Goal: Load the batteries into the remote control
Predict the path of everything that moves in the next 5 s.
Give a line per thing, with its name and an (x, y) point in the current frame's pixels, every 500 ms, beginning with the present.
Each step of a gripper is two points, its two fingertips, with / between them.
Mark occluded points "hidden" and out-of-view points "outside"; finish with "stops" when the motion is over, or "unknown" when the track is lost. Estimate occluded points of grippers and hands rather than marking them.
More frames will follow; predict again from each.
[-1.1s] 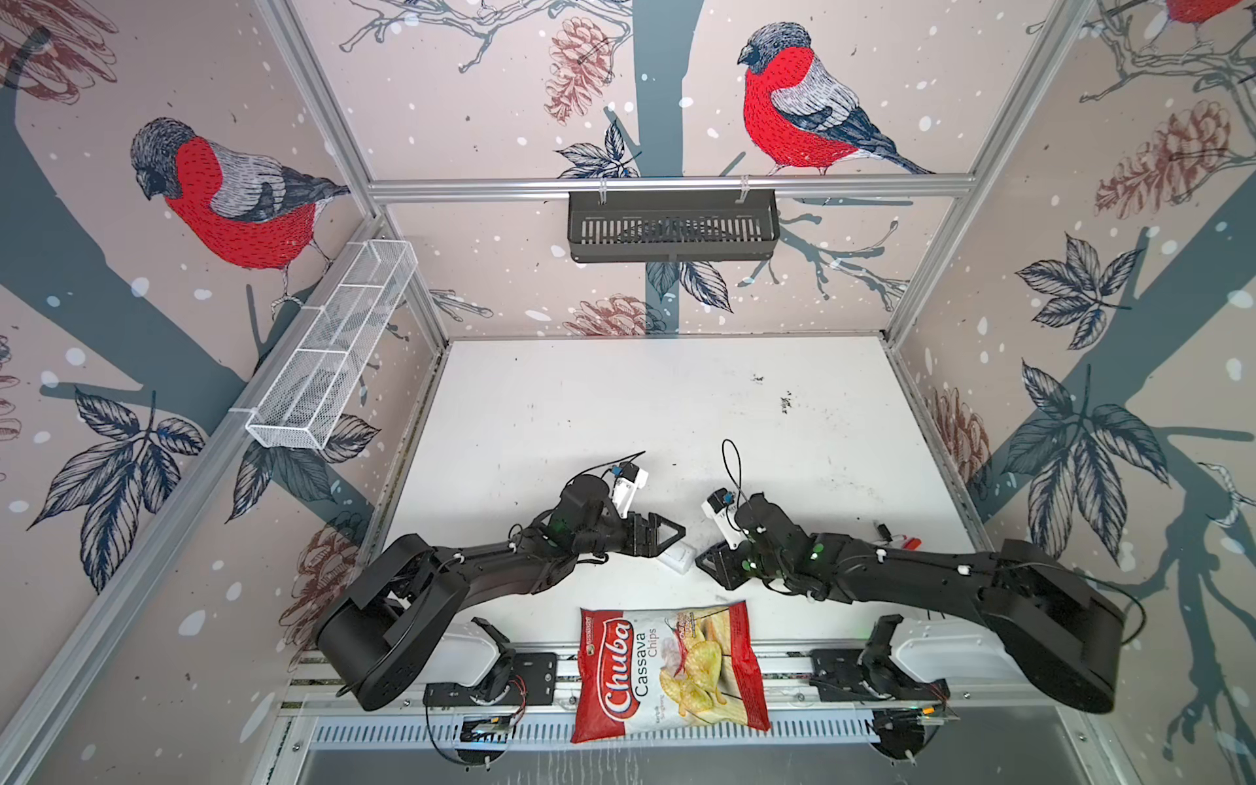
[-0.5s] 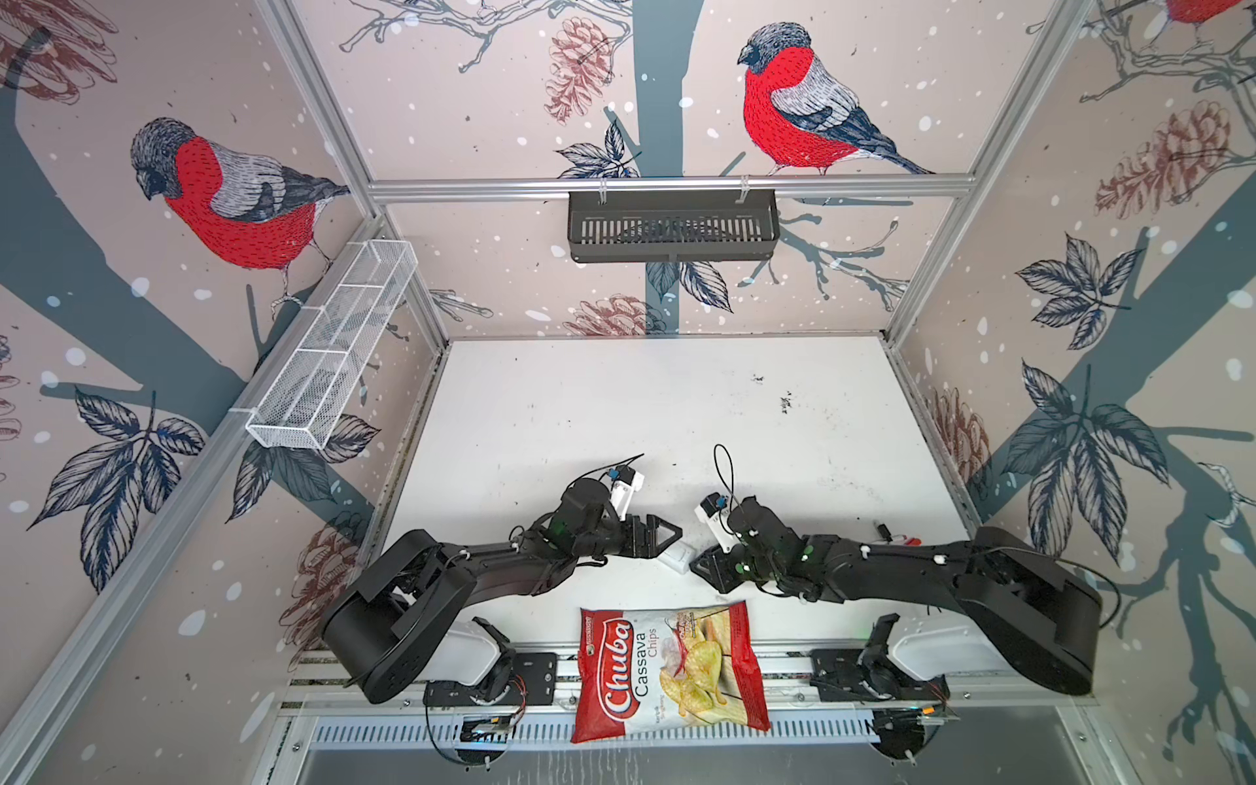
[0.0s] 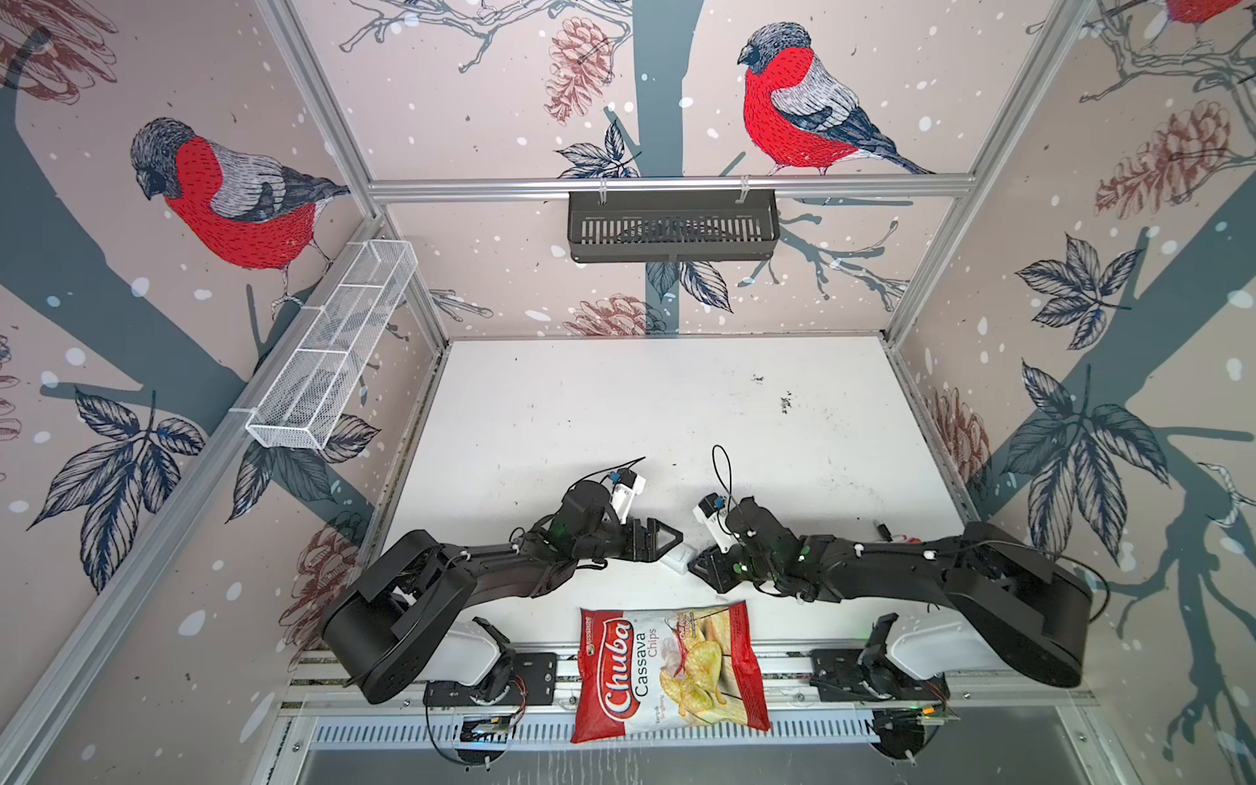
white remote control: (661, 546) (661, 546) (661, 546) (661, 546) (660, 545) (651, 537) (641, 530) (645, 503) (649, 475) (651, 470) (654, 459)
left gripper: (683, 534)/(675, 544) (683, 524)/(675, 534) (665, 526)/(656, 540) (668, 529)/(658, 542) (661, 511)/(651, 525) (633, 492)/(624, 514) (611, 489)/(604, 518) (617, 497)/(606, 529) (643, 487)/(633, 510) (655, 472)/(645, 491) (663, 454)/(654, 469)
right gripper: (687, 567)/(697, 557) (687, 567)/(697, 557) (687, 567)/(697, 557) (687, 567)/(697, 557) (685, 557)/(696, 548) (670, 553)/(686, 537) (657, 557)/(672, 532) (659, 534)/(677, 511) (661, 500)/(671, 487) stops

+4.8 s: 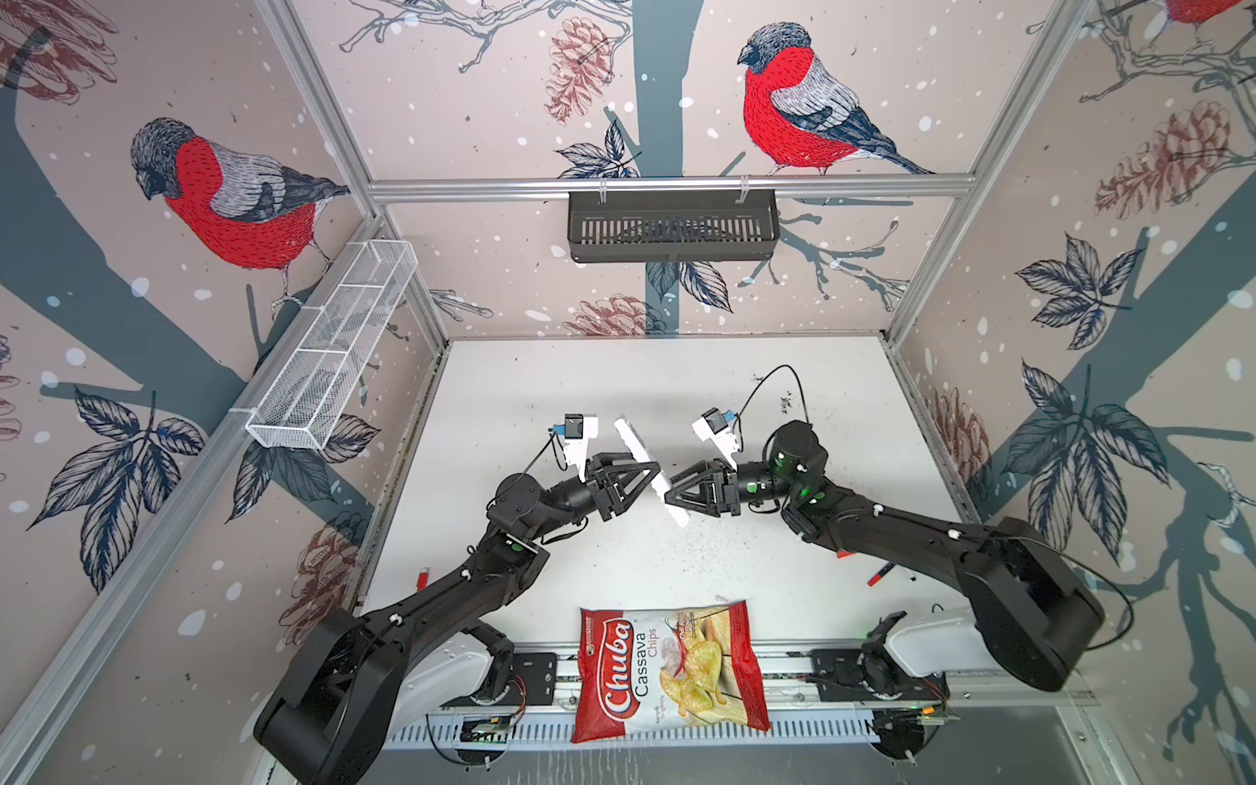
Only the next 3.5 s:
white remote control: (652, 471) (657, 442) (651, 452) (641, 469) stops
left gripper: (659, 463)/(650, 481) (669, 440)/(661, 451) (663, 434)/(648, 440) (656, 458)/(626, 458) (656, 461)/(627, 461) (621, 419)/(617, 442) (504, 443)/(482, 452) (519, 450)/(482, 447)
right gripper: (663, 498)/(669, 485) (675, 487)/(683, 475) (699, 497)/(704, 488) (710, 509)/(716, 504) (712, 511)/(718, 505) (740, 493)/(736, 465) (785, 471)/(790, 443) (815, 467)/(825, 436)

